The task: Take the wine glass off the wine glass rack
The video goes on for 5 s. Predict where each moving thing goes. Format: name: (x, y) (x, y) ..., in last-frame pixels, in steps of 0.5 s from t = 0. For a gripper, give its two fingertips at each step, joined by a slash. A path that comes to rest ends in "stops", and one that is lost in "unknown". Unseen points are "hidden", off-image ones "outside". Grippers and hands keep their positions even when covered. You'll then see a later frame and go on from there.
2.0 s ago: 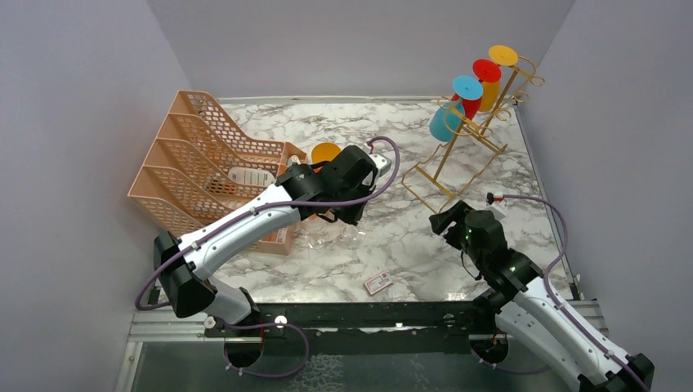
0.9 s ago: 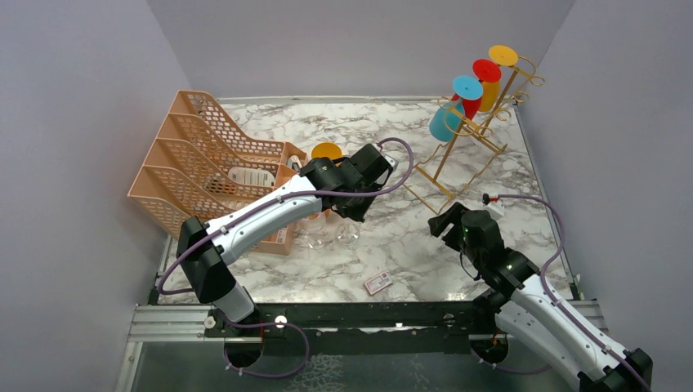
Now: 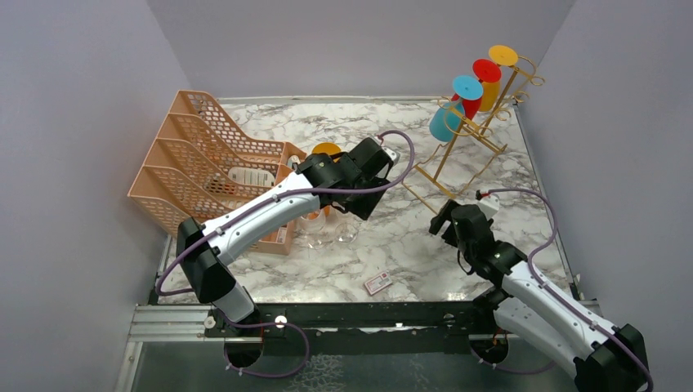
blue wine glass: (454, 110) (454, 110) (454, 110) (454, 110) (454, 110) (447, 110) (438, 109) (431, 108) stops
red wine glass: (476, 92) (476, 92) (476, 92) (476, 92) (476, 92) (465, 90) (451, 88) (439, 88) stops
yellow wine glass: (493, 80) (493, 80) (493, 80) (493, 80) (493, 80) (480, 77) (464, 73) (451, 70) stops
gold wire wine glass rack: (472, 138) (472, 138) (472, 138) (472, 138) (472, 138) (464, 134) (455, 131) (448, 129) stops
robot's left gripper: (353, 202)/(368, 212) (345, 185)/(370, 202) (286, 148)/(323, 158) (268, 146)/(306, 152) (268, 150)/(305, 155) (269, 154)/(305, 158) (271, 156)/(308, 160) (273, 157)/(309, 162) (273, 162)/(308, 166) (253, 161)/(287, 158) (250, 165)/(285, 162)
robot's right gripper: (435, 218)/(460, 230) (458, 207)/(480, 225) (479, 173)/(497, 194) (485, 155)/(504, 175) (479, 146)/(499, 161) (469, 144)/(490, 149) (455, 139)/(471, 138) (450, 138)/(465, 141) (479, 125)/(499, 143) (505, 91)/(529, 109) (476, 74)/(487, 83)

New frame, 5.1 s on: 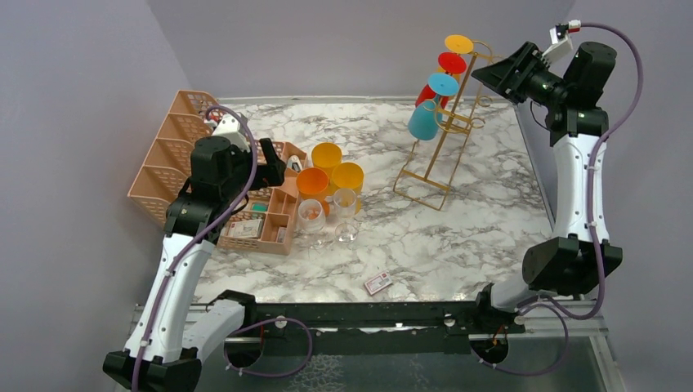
blue wine glass: (431, 108) (431, 108) (429, 107) (431, 105) (438, 104) (439, 102) (437, 99) (433, 97) (428, 99) (424, 102) (417, 102)
robot's left gripper: (250, 166)/(284, 163) (252, 168)/(285, 163) (253, 168)/(286, 163) (255, 168)/(288, 164) (259, 170)/(291, 164) (261, 170)/(292, 164) (265, 171)/(295, 165) (271, 172)/(300, 167) stops
robot's right gripper: (473, 73)/(484, 82) (456, 80)/(466, 88) (447, 88)/(454, 93) (447, 88)/(449, 91) (448, 89)/(448, 89) (450, 86)/(450, 87) (452, 80)/(452, 81) (446, 82)/(446, 83) (446, 74)/(446, 75) (441, 80)/(441, 81) (432, 83)/(432, 84)

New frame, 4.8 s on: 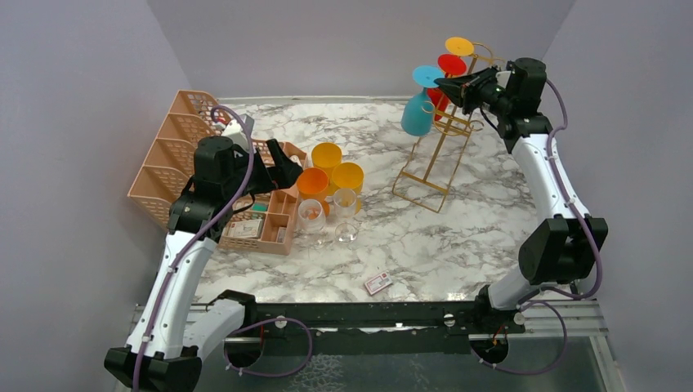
blue wine glass: (421, 104) (412, 98) (391, 113) (382, 153) (390, 190) (391, 199) (391, 196) (398, 196) (399, 198) (396, 203) (394, 208)
robot's left gripper: (272, 172)/(301, 168) (270, 172)/(300, 167) (272, 174)/(300, 168) (290, 165)/(313, 163) (359, 183)/(375, 193) (382, 192)/(391, 198) (393, 202)/(394, 202) (402, 205)/(402, 205) (402, 207)/(403, 208) (386, 188)/(400, 202) (343, 153)/(363, 159)
robot's right gripper: (435, 82)/(435, 83) (427, 81)/(427, 82) (411, 92)/(411, 92) (402, 162)/(401, 161) (406, 199)/(406, 199) (407, 203)/(407, 203) (408, 201)/(408, 201) (406, 210)/(406, 207) (405, 218)/(405, 218) (402, 230)/(402, 229) (406, 252)/(406, 251)

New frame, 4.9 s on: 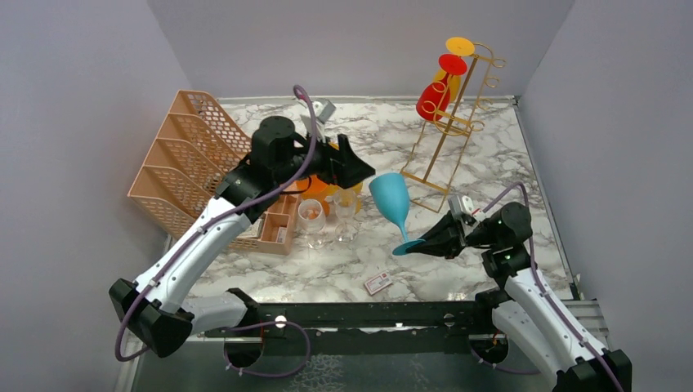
blue wine glass: (395, 208) (390, 209) (389, 210) (388, 216) (387, 222) (379, 230) (369, 238) (355, 246) (323, 246) (318, 252) (318, 250)
robot's left gripper: (354, 161)/(375, 170) (361, 171)/(373, 176) (374, 180)/(383, 186) (381, 195)/(385, 203) (378, 212)/(378, 213) (378, 218)/(378, 218) (372, 222)/(372, 222) (349, 246)/(349, 246) (328, 244)/(328, 244) (331, 250)/(331, 250) (336, 250)/(336, 250)
robot's right gripper: (407, 246)/(407, 246) (407, 250)/(406, 249) (406, 249)/(405, 248) (409, 255)/(409, 254) (408, 252)/(407, 249) (409, 247)/(407, 236) (409, 250)/(407, 229) (408, 246)/(408, 223) (409, 223)/(417, 196) (411, 209)/(422, 180) (411, 204)/(422, 175)

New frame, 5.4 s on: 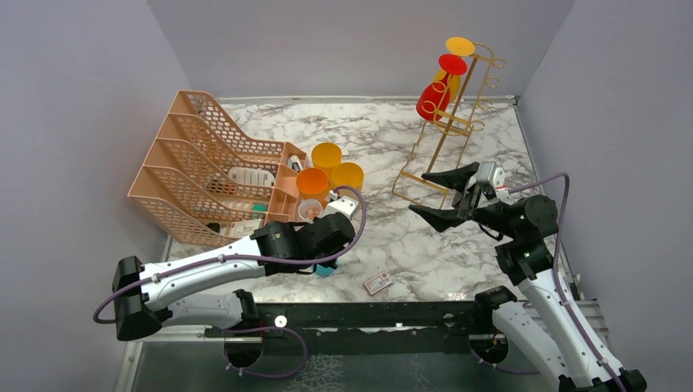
robot's left gripper: (335, 251)/(335, 251) (336, 254)/(336, 254) (333, 254)/(333, 255) (330, 254)/(333, 255) (324, 240)/(344, 251) (298, 193)/(333, 207) (253, 157)/(289, 165) (240, 166)/(276, 164) (233, 179)/(268, 174) (226, 180)/(261, 171) (227, 181)/(262, 173)
robot's right gripper: (411, 203)/(422, 174) (411, 203)/(422, 174) (411, 202)/(422, 173) (411, 203)/(422, 174) (411, 202)/(422, 172) (408, 163)/(423, 139) (429, 86)/(465, 78) (463, 65)/(489, 75) (461, 61)/(478, 73) (460, 64)/(473, 75) (460, 63)/(468, 70)

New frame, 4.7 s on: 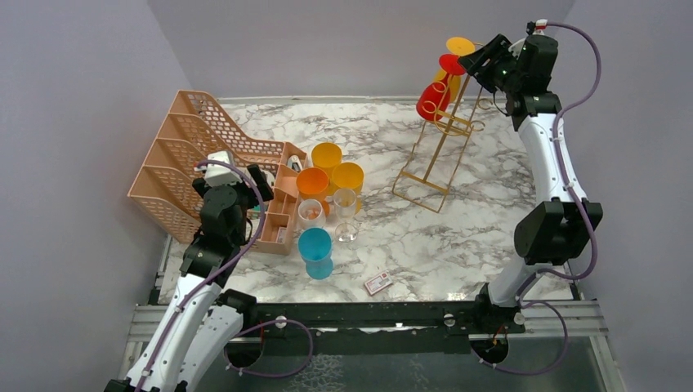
red wine glass: (439, 90) (437, 90) (434, 86) (444, 84) (452, 84) (449, 82) (447, 80) (443, 77) (442, 73) (441, 79) (439, 81)
robot's right gripper: (459, 60)/(471, 71) (460, 65)/(465, 70) (456, 66)/(460, 71) (458, 66)/(459, 68) (463, 67)/(463, 67) (461, 62)/(461, 63) (462, 60)/(462, 61) (456, 59)/(456, 60) (456, 51)/(456, 51) (457, 58)/(457, 59) (454, 61)/(454, 62)

